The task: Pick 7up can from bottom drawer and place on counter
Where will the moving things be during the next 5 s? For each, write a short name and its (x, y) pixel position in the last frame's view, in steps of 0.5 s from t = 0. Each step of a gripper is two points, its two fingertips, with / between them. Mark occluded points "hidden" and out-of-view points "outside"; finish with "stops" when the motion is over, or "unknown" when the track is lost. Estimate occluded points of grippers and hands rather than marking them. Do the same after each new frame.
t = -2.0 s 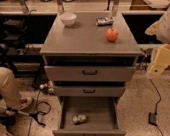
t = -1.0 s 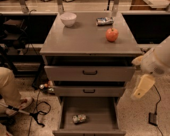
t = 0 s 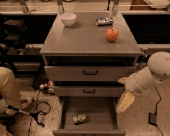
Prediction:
robot gripper: (118, 81)/(117, 111) (111, 88)/(110, 116) (106, 93)/(104, 119) (103, 97)/(100, 122) (99, 100)/(97, 124) (95, 102)/(93, 126) (90, 105)/(88, 128) (89, 105)/(87, 128) (86, 105)/(85, 128) (82, 105)/(83, 127) (80, 105)/(81, 126)

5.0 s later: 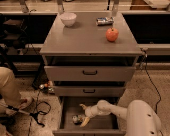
white and green 7up can: (79, 119) (79, 119) (79, 119) (79, 118) (79, 118) (82, 117) (86, 115) (89, 113) (92, 112) (96, 110) (100, 108)
robot gripper: (80, 105)/(81, 126) (78, 105)/(80, 126) (77, 106)/(78, 126) (76, 110)/(77, 124) (76, 113)/(77, 122) (79, 112)/(80, 122) (83, 110)/(85, 120) (86, 109)/(88, 119) (90, 107)/(91, 117) (94, 105)/(95, 116) (98, 103)/(99, 114)

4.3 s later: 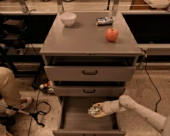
white and green 7up can: (95, 111) (99, 109) (103, 107) (108, 104) (111, 102) (113, 96) (115, 87) (115, 81) (117, 74) (115, 58) (111, 46)
robot gripper: (92, 106)/(94, 116) (96, 103)/(97, 115) (100, 101)/(101, 113) (105, 98)/(106, 110) (108, 96)/(109, 109) (110, 91)/(111, 103) (111, 81)/(113, 94) (111, 75)/(113, 89) (112, 67)/(115, 82) (110, 51)/(113, 66) (105, 39)/(108, 54)

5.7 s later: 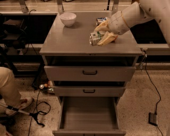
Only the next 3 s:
white and green 7up can: (100, 37) (93, 35) (86, 36) (83, 36) (80, 37) (79, 37) (78, 36)
robot gripper: (94, 30)/(97, 44) (87, 29)/(89, 42) (80, 29)/(81, 41) (77, 30)/(78, 42) (75, 31)/(75, 42) (75, 30)/(76, 44) (78, 24)/(80, 49)

